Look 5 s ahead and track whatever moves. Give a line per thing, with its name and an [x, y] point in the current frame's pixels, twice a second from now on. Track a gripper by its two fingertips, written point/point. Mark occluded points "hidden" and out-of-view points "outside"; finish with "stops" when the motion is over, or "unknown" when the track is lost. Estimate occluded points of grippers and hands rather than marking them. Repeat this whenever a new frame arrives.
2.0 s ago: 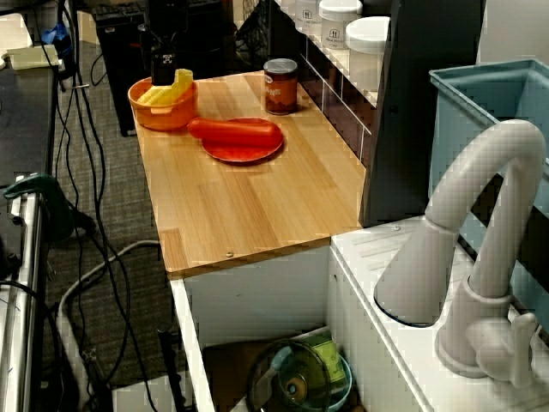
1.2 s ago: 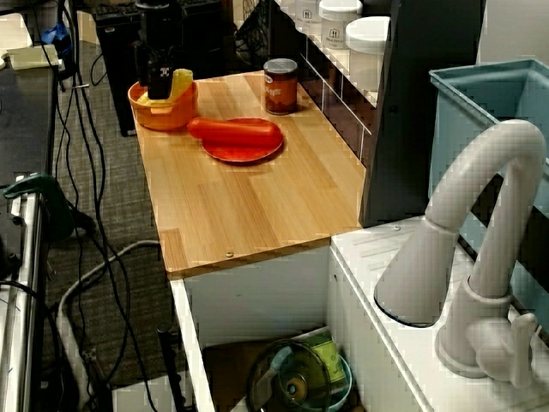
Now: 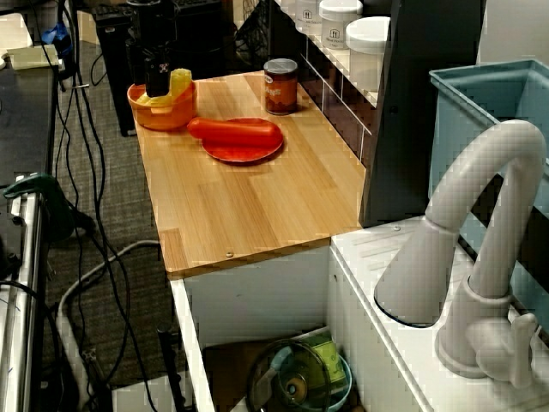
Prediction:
yellow toy corn cob: [165, 92] [165, 92] [166, 93] [167, 93] [168, 93] [166, 88] [158, 67] [164, 50] [167, 61] [163, 67] [170, 81]
black robot gripper: [157, 95]/[140, 82] [162, 98]/[143, 85] [172, 102]/[153, 87] [173, 102]/[157, 89] [173, 103]/[159, 90] [171, 98]/[158, 85] [164, 71]/[154, 58] [169, 52]/[160, 39] [171, 64]/[163, 51] [168, 69]/[160, 55] [174, 83]/[166, 68]

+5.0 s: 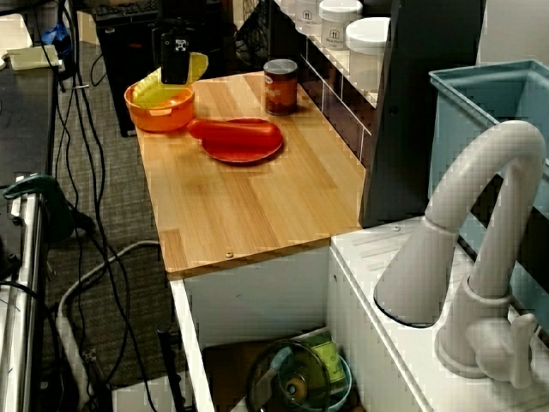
yellow toy corn cob: [170, 81] [186, 99] [196, 123] [213, 150] [221, 160] [229, 171] stops
black robot gripper: [174, 83]/[166, 68] [189, 102]/[182, 86] [197, 124]/[193, 107] [214, 154]/[210, 136] [222, 164]/[216, 146] [231, 173]/[223, 157] [230, 146]/[219, 132] [227, 110]/[213, 98] [223, 74]/[207, 65] [213, 54]/[197, 46] [198, 43]/[182, 35]

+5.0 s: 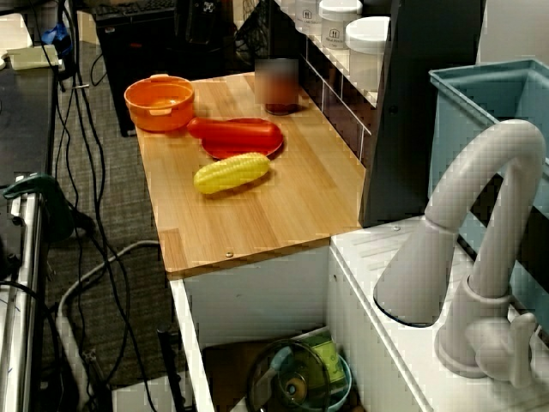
orange plastic pot: [160, 103] [160, 103] [160, 103] [160, 103] [160, 103] [160, 103] [160, 103] [160, 103] [161, 101] [163, 97] [168, 78]
black robot gripper: [198, 43]/[182, 35] [196, 71]/[173, 63] [199, 89]/[173, 79] [197, 88]/[172, 79] [193, 91]/[169, 82] [192, 93]/[167, 85] [197, 95]/[171, 87] [200, 103]/[174, 95] [197, 108]/[180, 100] [192, 103]/[182, 95] [192, 81]/[184, 73]

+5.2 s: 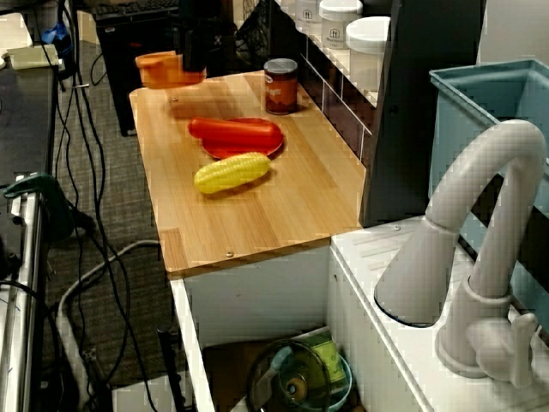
orange plastic pot: [171, 70] [170, 55] [168, 34] [168, 21] [167, 8] [167, 2] [167, 0] [164, 1] [160, 2] [160, 5] [177, 11]
black robot gripper: [193, 70]/[185, 64] [192, 54]/[185, 48] [190, 32]/[184, 27] outside outside outside outside outside outside [163, 4]/[161, 2] [179, 14]/[178, 11]

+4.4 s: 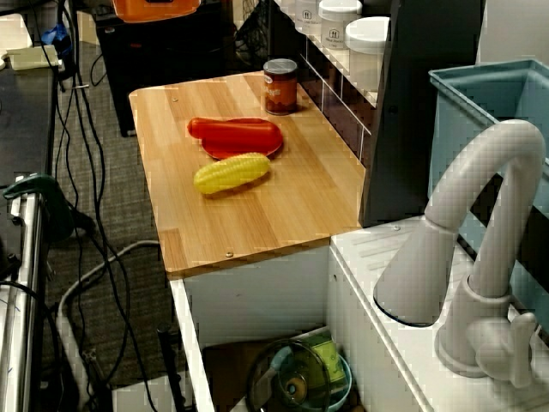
orange plastic pot: [156, 3] [173, 10] [190, 16] [206, 22] [214, 31] [207, 44] [202, 61] [203, 74] [214, 91] [221, 114] [227, 136]
black robot gripper: [160, 2]/[158, 0] [176, 12]/[175, 9] [193, 23]/[192, 18] [207, 33]/[207, 27] [216, 42]/[215, 35] [207, 59]/[207, 51] [198, 81]/[198, 72] [200, 96]/[200, 87] [211, 116]/[211, 107] [220, 142]/[220, 132] [226, 167]/[226, 157]

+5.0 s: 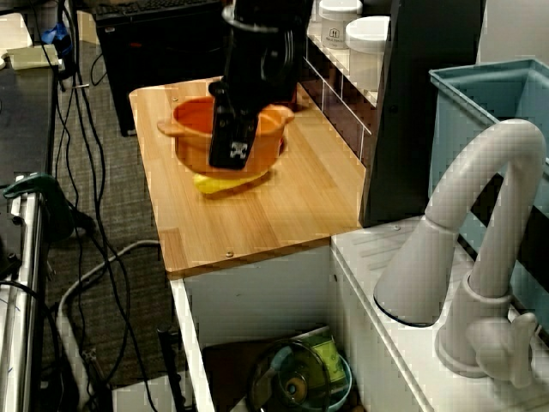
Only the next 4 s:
orange plastic pot: [227, 136] [226, 157] [226, 177] [227, 194] [225, 201] [227, 207] [244, 254] [278, 371] [312, 397]
black robot gripper: [226, 167]/[226, 157] [223, 193]/[224, 181] [223, 216]/[224, 203] [225, 234]/[225, 220] [226, 242]/[226, 228] [229, 248]/[228, 233] [237, 249]/[234, 229] [247, 252]/[240, 223] [245, 250]/[240, 207]

